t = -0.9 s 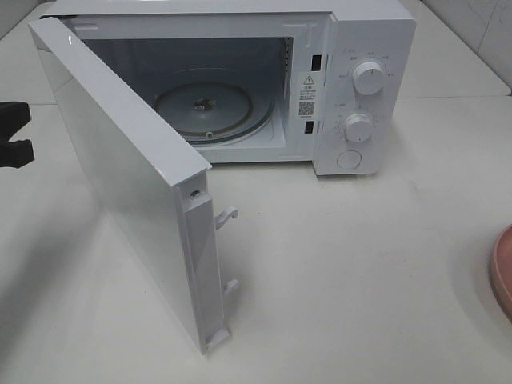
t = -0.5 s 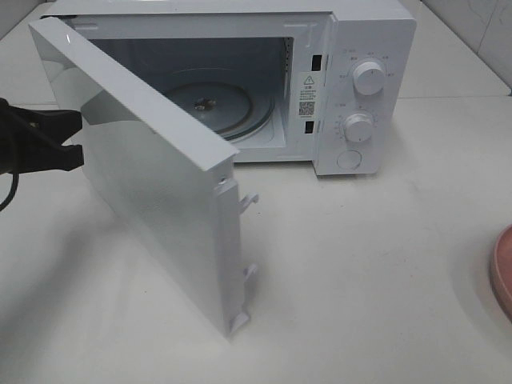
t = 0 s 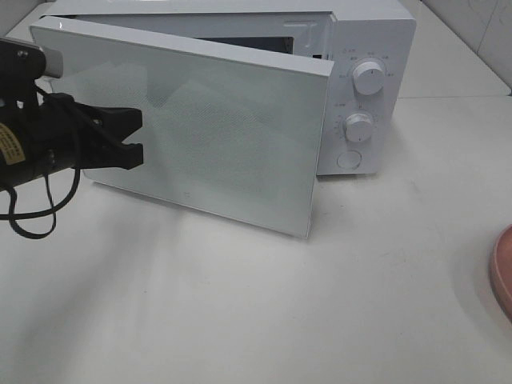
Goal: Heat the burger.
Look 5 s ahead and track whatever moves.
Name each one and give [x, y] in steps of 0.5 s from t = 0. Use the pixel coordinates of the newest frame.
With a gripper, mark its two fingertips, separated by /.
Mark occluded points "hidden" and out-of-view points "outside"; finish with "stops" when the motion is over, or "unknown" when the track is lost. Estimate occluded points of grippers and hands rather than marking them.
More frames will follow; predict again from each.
white microwave door: [190, 127] [192, 106] [192, 104] [192, 102] stops
black robot gripper: [142, 154]/[140, 118] [195, 151]/[190, 118] [232, 127]/[222, 98] [269, 126]/[257, 97] [302, 122]/[286, 94] [321, 117]/[302, 92] [369, 127]/[345, 98] [318, 180]/[334, 138] [211, 205]/[241, 153] [123, 190]/[149, 130] outside

